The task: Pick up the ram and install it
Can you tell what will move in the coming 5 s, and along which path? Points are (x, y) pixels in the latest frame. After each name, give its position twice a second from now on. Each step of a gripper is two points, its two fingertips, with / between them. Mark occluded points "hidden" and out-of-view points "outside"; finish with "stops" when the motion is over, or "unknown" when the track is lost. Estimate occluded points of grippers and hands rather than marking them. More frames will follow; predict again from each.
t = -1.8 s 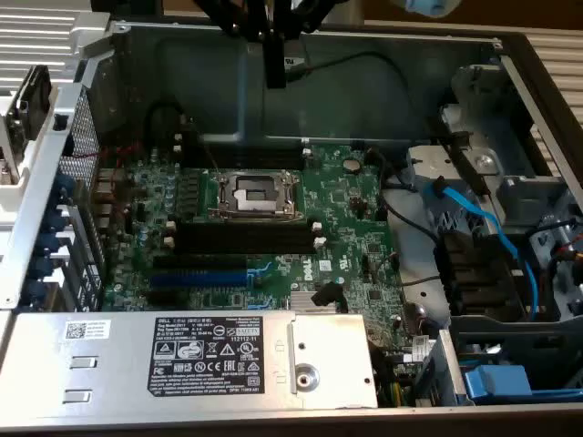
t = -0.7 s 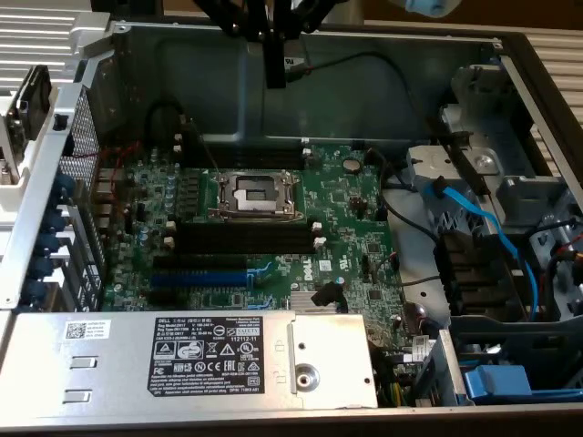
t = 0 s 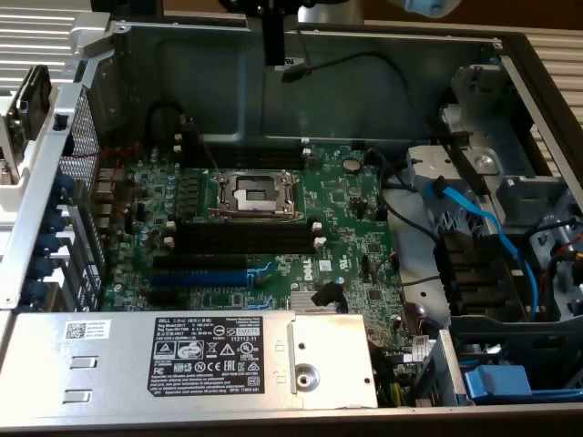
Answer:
black robot gripper: (270, 64)/(280, 64) (236, 56)/(246, 56) (205, 50)/(215, 50) (176, 47)/(187, 47) (148, 44)/(158, 44) (120, 40)/(130, 40) (90, 34)/(100, 34) (61, 28)/(72, 29) (29, 24)/(40, 25) (2, 21)/(13, 23) outside

